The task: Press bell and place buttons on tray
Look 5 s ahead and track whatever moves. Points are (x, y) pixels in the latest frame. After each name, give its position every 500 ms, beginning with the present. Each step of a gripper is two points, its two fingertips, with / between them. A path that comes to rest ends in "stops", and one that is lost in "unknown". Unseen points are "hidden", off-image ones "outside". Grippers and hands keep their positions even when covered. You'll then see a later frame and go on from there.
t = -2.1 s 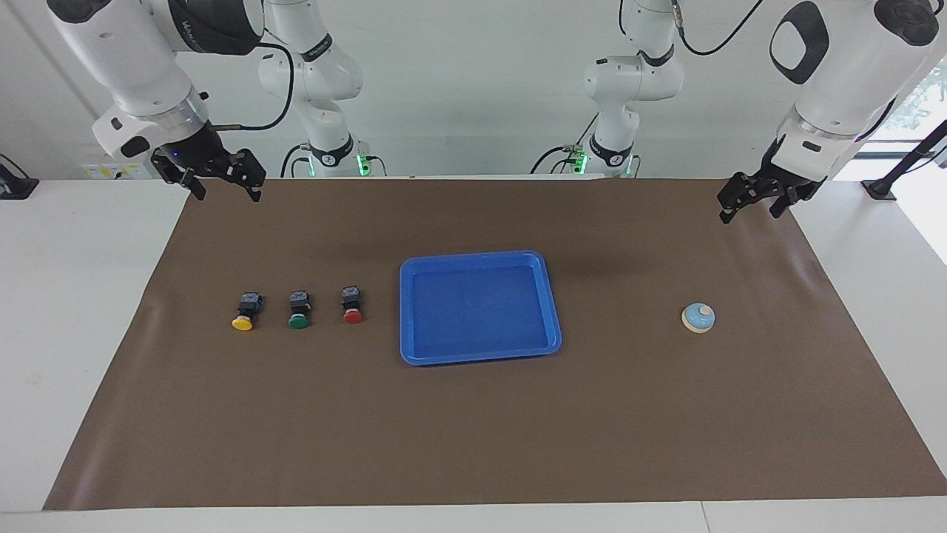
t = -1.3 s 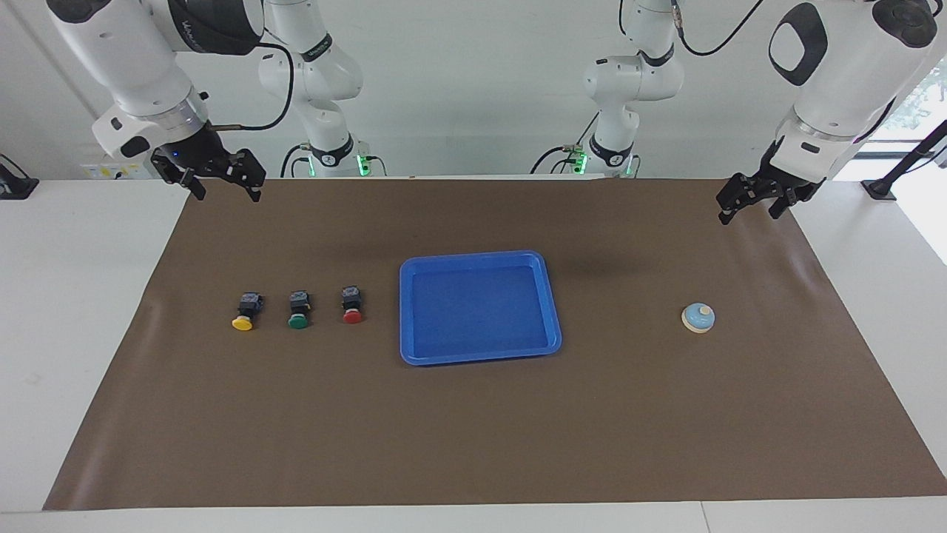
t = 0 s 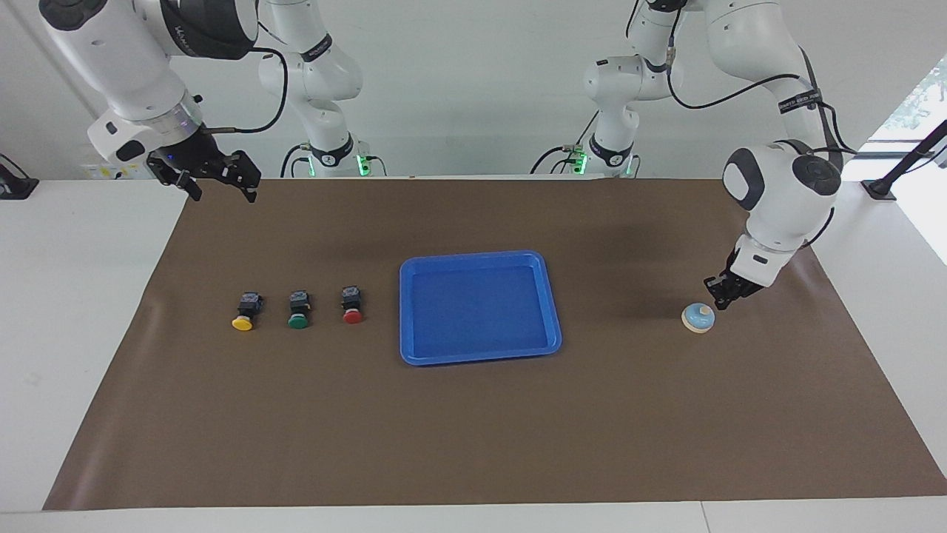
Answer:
yellow push button: (246, 311) (246, 311) (246, 311) (246, 311) (245, 311) (245, 313) (288, 309) (374, 300) (424, 298) stops
robot's left gripper: (725, 306)/(725, 306) (712, 313)/(713, 313) (728, 298)/(729, 298) (718, 245)/(755, 241) (707, 213)/(752, 210) (708, 210)/(753, 207) stops
robot's right gripper: (199, 196)/(250, 197) (202, 219)/(252, 220) (213, 279)/(257, 280) (225, 293)/(266, 295) (220, 300)/(258, 303) (231, 306)/(261, 308) (261, 314)/(280, 312) (377, 294)/(396, 293) (419, 296)/(436, 296) (413, 296)/(441, 297) (354, 300)/(397, 301)

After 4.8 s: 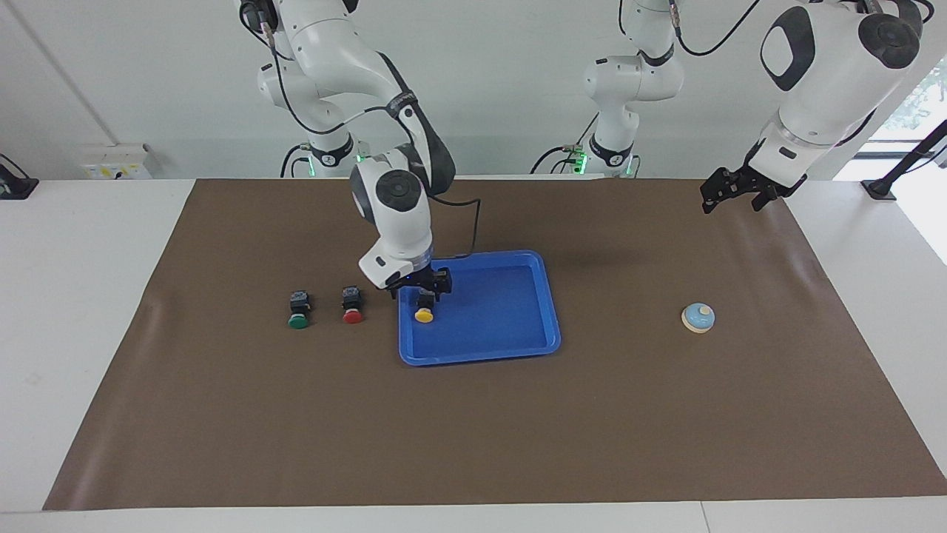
green push button: (299, 309) (299, 309) (299, 309) (299, 309) (298, 312) (337, 306) (458, 282) (473, 297) stops
robot's right gripper: (395, 297)/(435, 299) (292, 298)/(337, 295) (279, 299)/(320, 296) (274, 298)/(314, 296) (289, 302)/(307, 302) (324, 296)/(343, 295) (450, 273)/(467, 273) (464, 289)/(481, 290) (444, 283)/(483, 287) (351, 298)/(395, 298) (334, 309)/(374, 300)

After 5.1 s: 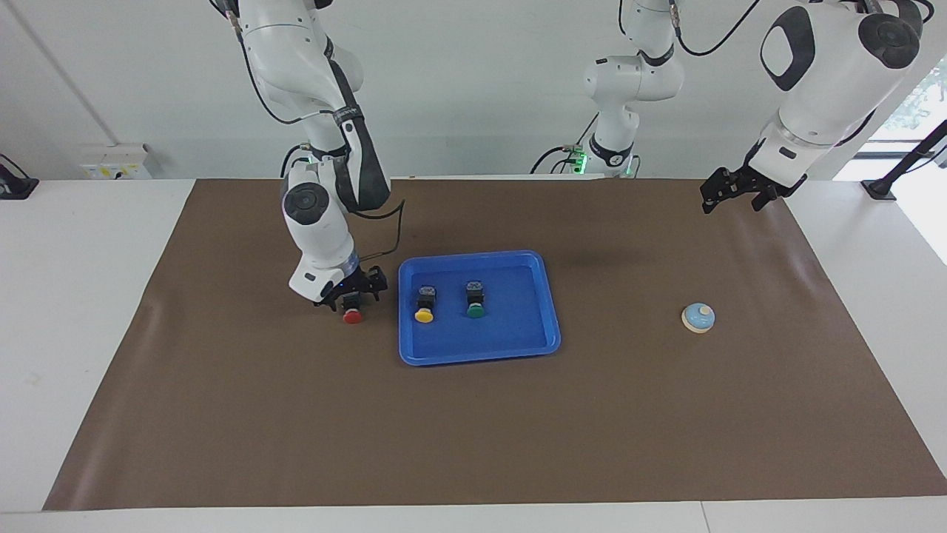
red push button: (352, 305) (352, 305) (364, 301) (425, 281) (511, 281) stops
robot's right gripper: (336, 308)/(375, 299) (340, 306)/(372, 301) (349, 305)/(366, 302) (420, 275)/(439, 274) (500, 280)/(517, 281) (507, 284)/(523, 285) (494, 276)/(530, 279) (408, 260)/(456, 258) (287, 220)/(339, 219) (247, 216)/(298, 218) (242, 216)/(294, 219)

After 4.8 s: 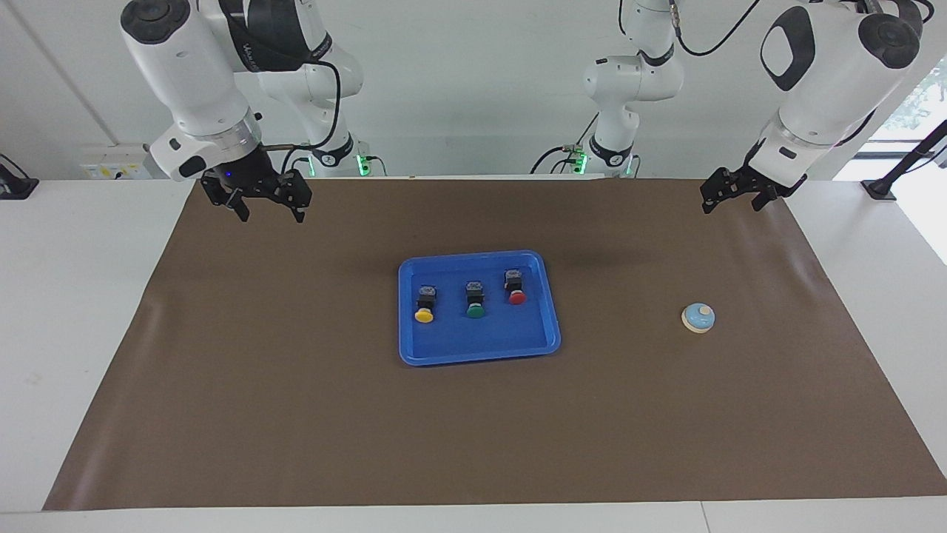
robot's left gripper: (711, 208)/(757, 204) (711, 208)/(757, 204) (711, 208)/(757, 204) (711, 208)/(757, 204) (711, 208)/(757, 204) (711, 208)/(757, 204) (730, 237)/(746, 235) (716, 292)/(717, 292) (709, 307)/(710, 307) (708, 308)/(709, 308) (723, 281)/(732, 279)

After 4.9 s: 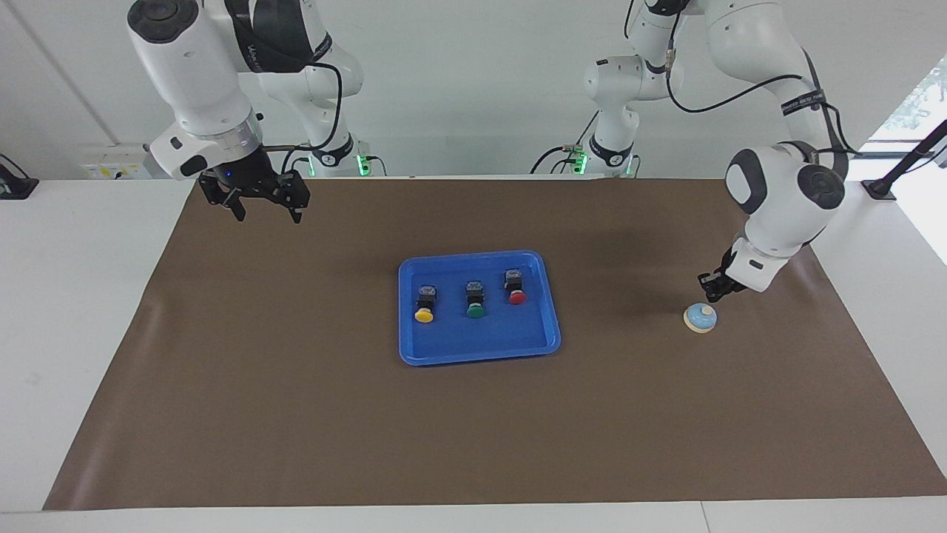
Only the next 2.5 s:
robot's left gripper: (716, 297)/(718, 296) (729, 226)/(765, 221) (721, 218)/(764, 211) (705, 218)/(750, 214) stops

